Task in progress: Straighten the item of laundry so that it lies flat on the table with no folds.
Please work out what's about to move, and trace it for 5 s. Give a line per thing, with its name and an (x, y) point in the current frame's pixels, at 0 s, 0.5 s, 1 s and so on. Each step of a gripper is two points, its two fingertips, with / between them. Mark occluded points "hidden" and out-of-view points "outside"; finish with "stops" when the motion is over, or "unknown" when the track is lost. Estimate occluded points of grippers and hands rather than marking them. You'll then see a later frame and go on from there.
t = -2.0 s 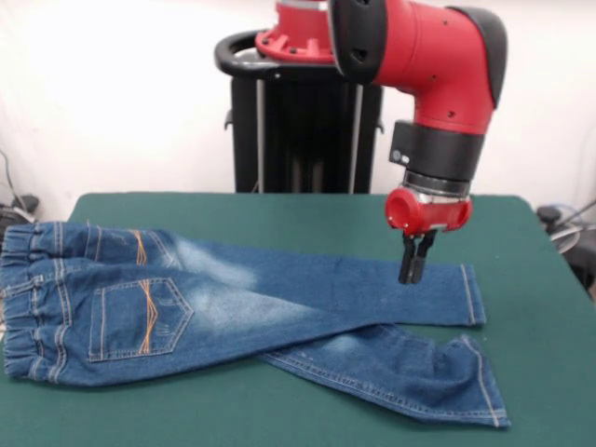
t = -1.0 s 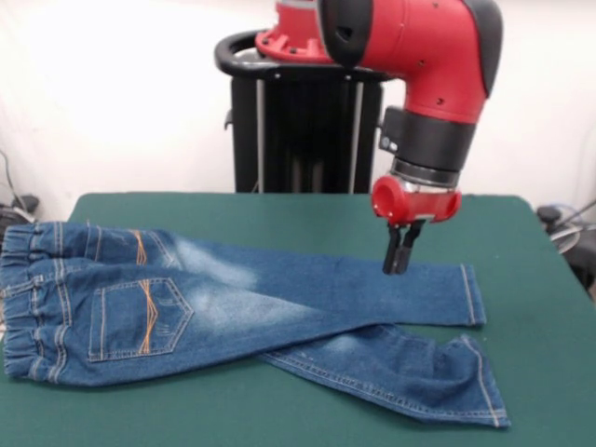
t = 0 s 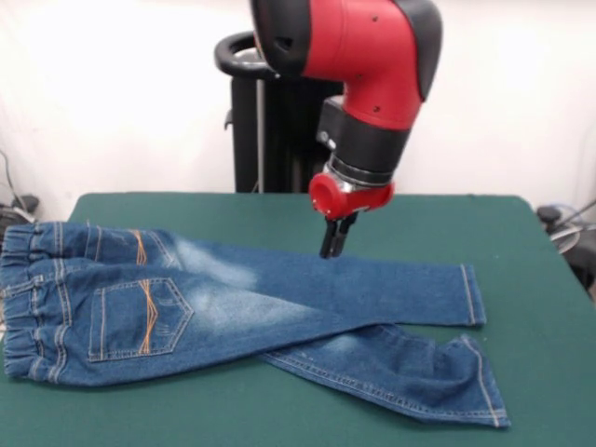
gripper: (331, 253)/(331, 253) (307, 263)/(307, 263) (217, 254)/(217, 254) (229, 253)/(229, 253) (280, 271)/(280, 271) (340, 276)/(340, 276) (365, 279)/(365, 279) (362, 289)/(362, 289) (351, 300)/(351, 300) (355, 304)/(355, 304) (358, 306)/(358, 306)

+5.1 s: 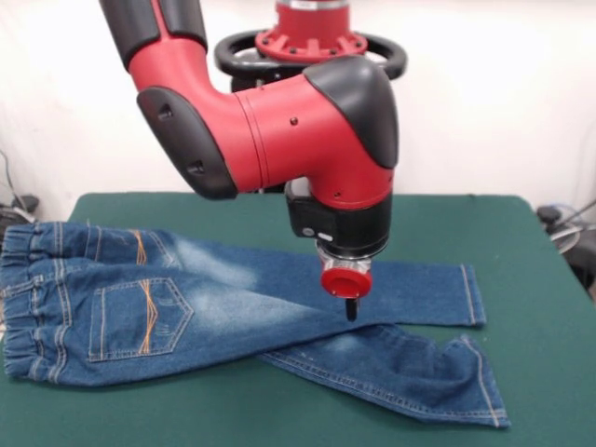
gripper: (356, 306)/(356, 306) (353, 314)/(353, 314) (353, 321)/(353, 321) (353, 321)/(353, 321) (351, 323)/(351, 323) (340, 327)/(340, 327) (333, 328)/(333, 328) stops

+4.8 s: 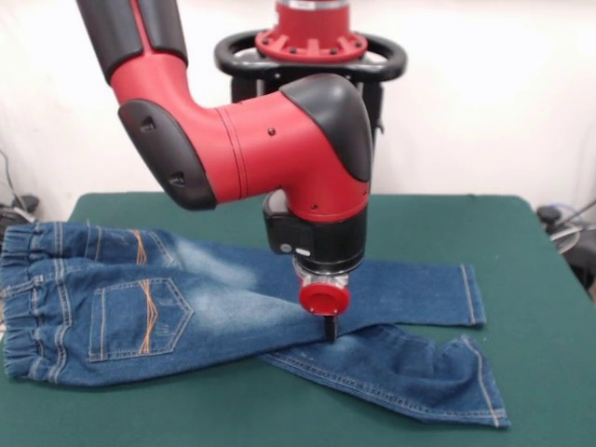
gripper: (334, 328)/(334, 328) (333, 337)/(333, 337) (340, 348)/(340, 348) (344, 337)/(344, 337) (347, 336)/(347, 336) (349, 335)/(349, 335) (359, 332)/(359, 332) (365, 332)/(365, 332) (361, 331)/(361, 331) (361, 329)/(361, 329) (366, 320)/(366, 320)

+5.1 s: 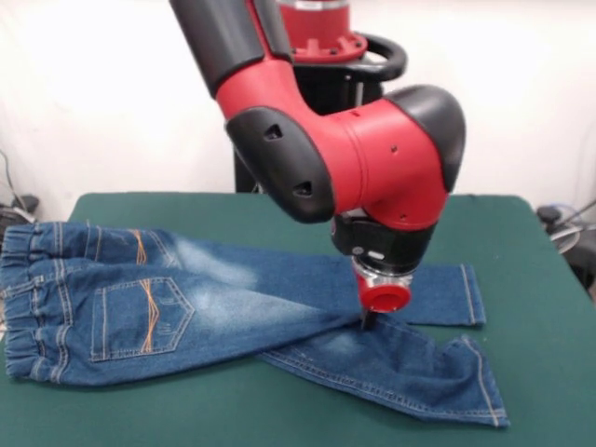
gripper: (368, 316)/(368, 316) (364, 298)/(364, 298) (349, 298)/(349, 298) (339, 299)/(339, 299) (336, 299)/(336, 299) (332, 302)/(332, 302) (334, 313)/(334, 313) (339, 320)/(339, 320) (342, 324)/(342, 324) (355, 324)/(355, 324) (371, 324)/(371, 324)

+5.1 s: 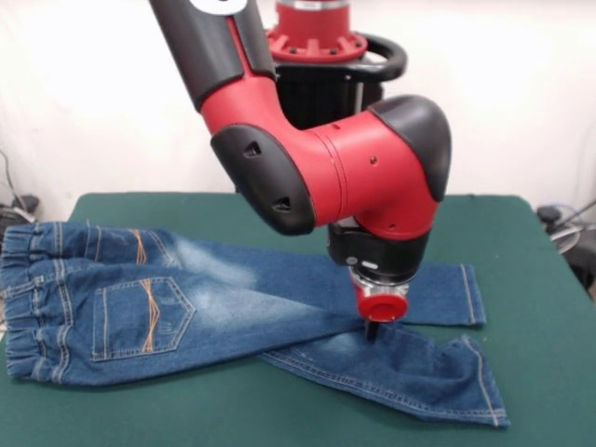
gripper: (372, 325)/(372, 325) (373, 329)/(373, 329) (373, 328)/(374, 328) (373, 321)/(374, 330) (371, 321)/(372, 330) (341, 313)/(342, 329) (300, 309)/(297, 333) (305, 312)/(301, 336) (328, 296)/(326, 321) (329, 265)/(328, 291) (312, 272)/(309, 297)

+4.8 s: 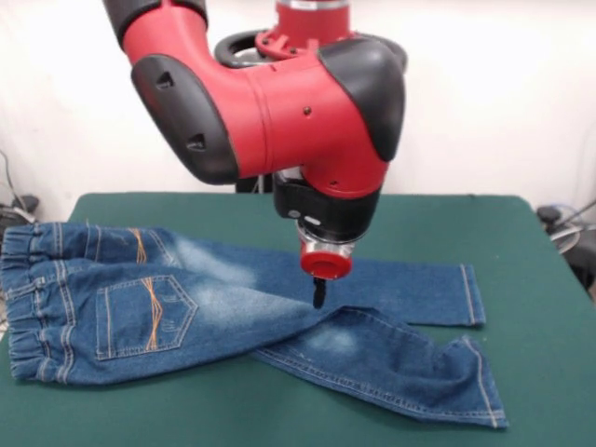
gripper: (324, 266)/(323, 292) (297, 283)/(294, 308) (295, 296)/(293, 321) (304, 291)/(303, 315) (306, 290)/(305, 314) (308, 290)/(307, 315) (320, 292)/(320, 316) (324, 293)/(325, 317) (330, 293)/(331, 317) (339, 294)/(340, 318) (339, 295)/(341, 319)

